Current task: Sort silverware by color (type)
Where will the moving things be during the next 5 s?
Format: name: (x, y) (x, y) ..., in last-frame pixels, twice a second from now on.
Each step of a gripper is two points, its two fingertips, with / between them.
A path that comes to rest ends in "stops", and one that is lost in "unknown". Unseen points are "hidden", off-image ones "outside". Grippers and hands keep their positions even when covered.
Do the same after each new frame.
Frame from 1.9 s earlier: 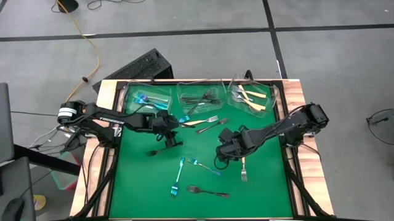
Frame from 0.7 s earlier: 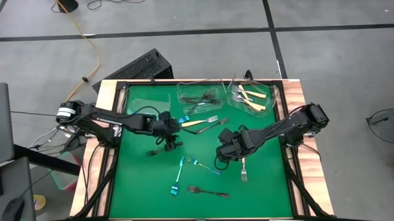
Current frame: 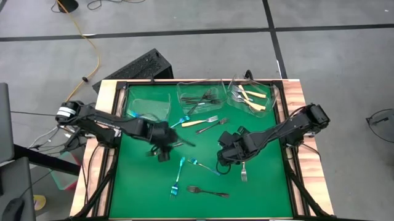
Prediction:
robot's left gripper: (173, 143)/(173, 149) (142, 138)/(143, 141) (135, 138)/(135, 138) (137, 132)/(138, 132) (146, 130)/(146, 130) (157, 118)/(157, 118) (146, 111)/(146, 111) (157, 123)/(157, 126) (176, 132)/(177, 137) (178, 137)/(179, 141) (178, 136)/(180, 140)
robot's right gripper: (225, 146)/(230, 140) (225, 148)/(230, 141) (224, 148)/(229, 141) (224, 148)/(229, 141) (219, 144)/(224, 137) (213, 123)/(216, 114) (234, 115)/(236, 107) (234, 124)/(237, 117) (229, 130)/(231, 123) stops

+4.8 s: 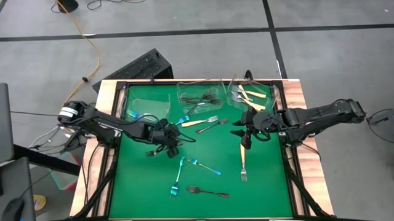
robot's left gripper: (178, 136)/(180, 140) (178, 136)/(180, 140) (174, 136)/(176, 140) (175, 127)/(177, 131) (176, 126)/(178, 130) (177, 126)/(178, 131) (177, 126)/(179, 130) (178, 127)/(180, 131) (175, 128)/(179, 134) (176, 124)/(180, 129) (176, 122)/(180, 128)
robot's right gripper: (230, 132)/(232, 125) (230, 132)/(232, 124) (229, 131)/(232, 124) (228, 130)/(231, 122) (225, 124)/(228, 116) (225, 124)/(228, 117) (225, 124)/(228, 117) (225, 125)/(227, 118) (225, 127)/(227, 119) (226, 127)/(228, 120) (227, 130)/(228, 122)

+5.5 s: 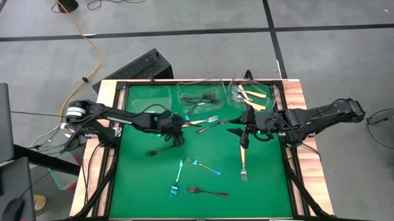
iridescent blue fork: (174, 126) (174, 126) (174, 126) (174, 127) (174, 129) (175, 130) (178, 134) (183, 138) (186, 140) (189, 141) (191, 143)
robot's left gripper: (180, 125)/(183, 131) (167, 135)/(170, 141) (166, 137)/(170, 142) (161, 131)/(166, 135) (160, 131)/(164, 135) (165, 140)/(166, 140) (169, 143)/(170, 143) (173, 144)/(173, 144) (175, 143)/(175, 143) (176, 143)/(176, 143) (180, 143)/(180, 143)

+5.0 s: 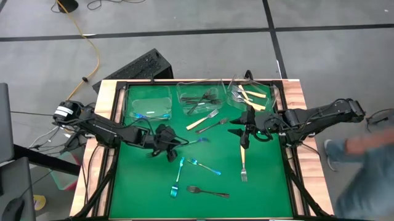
iridescent blue fork: (191, 143) (194, 144) (194, 144) (194, 144) (194, 144) (194, 144) (194, 142) (187, 129) (176, 116) (172, 107) (174, 110)
robot's left gripper: (180, 143)/(180, 143) (184, 143)/(185, 145) (186, 134)/(188, 140) (193, 135)/(194, 141) (191, 142)/(192, 147) (190, 147)/(190, 147) (192, 145)/(192, 145) (187, 131)/(187, 131) (178, 119)/(178, 119) (175, 109)/(175, 109) (177, 112)/(177, 112)
robot's right gripper: (228, 131)/(230, 123) (226, 132)/(228, 124) (222, 134)/(224, 126) (222, 134)/(224, 126) (222, 135)/(224, 127) (222, 136)/(224, 128) (221, 134)/(223, 126) (217, 132)/(219, 124) (205, 118)/(206, 110) (198, 123)/(199, 116) (197, 123)/(199, 116)

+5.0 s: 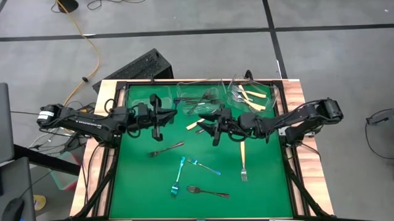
iridescent blue fork: (174, 110) (174, 109) (168, 108) (165, 107) (164, 107) (165, 107) (165, 107) (169, 91) (166, 92) (159, 98) (159, 101)
robot's left gripper: (177, 112)/(177, 112) (176, 110)/(176, 110) (168, 108)/(168, 108) (167, 109)/(167, 109) (167, 108)/(167, 108) (167, 108)/(167, 108) (169, 108)/(169, 109) (156, 99)/(158, 105) (146, 98)/(147, 104) stops
robot's right gripper: (197, 123)/(199, 116) (197, 117)/(200, 111) (198, 110)/(201, 103) (171, 117)/(172, 109) (164, 117)/(164, 108) (164, 113)/(164, 113) (165, 111)/(165, 111) (168, 97)/(169, 97) (163, 93)/(163, 93) (157, 100)/(157, 100) (161, 103)/(161, 103)

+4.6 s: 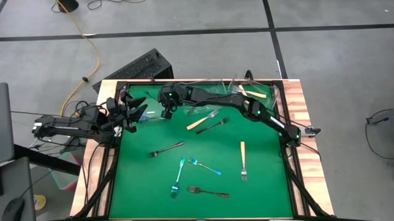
robot's left gripper: (146, 98)/(147, 105) (146, 98)/(147, 104) (146, 97)/(147, 104) (147, 99)/(147, 104) (152, 103)/(153, 108) (153, 105)/(155, 110) (152, 104)/(154, 108) (155, 106)/(158, 110) (155, 104)/(157, 108) (162, 104)/(164, 109) (170, 109)/(170, 115)
robot's right gripper: (159, 102)/(159, 101) (161, 104)/(162, 103) (161, 104)/(162, 101) (156, 94)/(158, 89) (171, 68)/(173, 63) (181, 59)/(183, 54) (175, 64)/(177, 58) (175, 63)/(177, 58) (180, 64)/(182, 58) (196, 69)/(198, 63) (198, 70)/(200, 64)

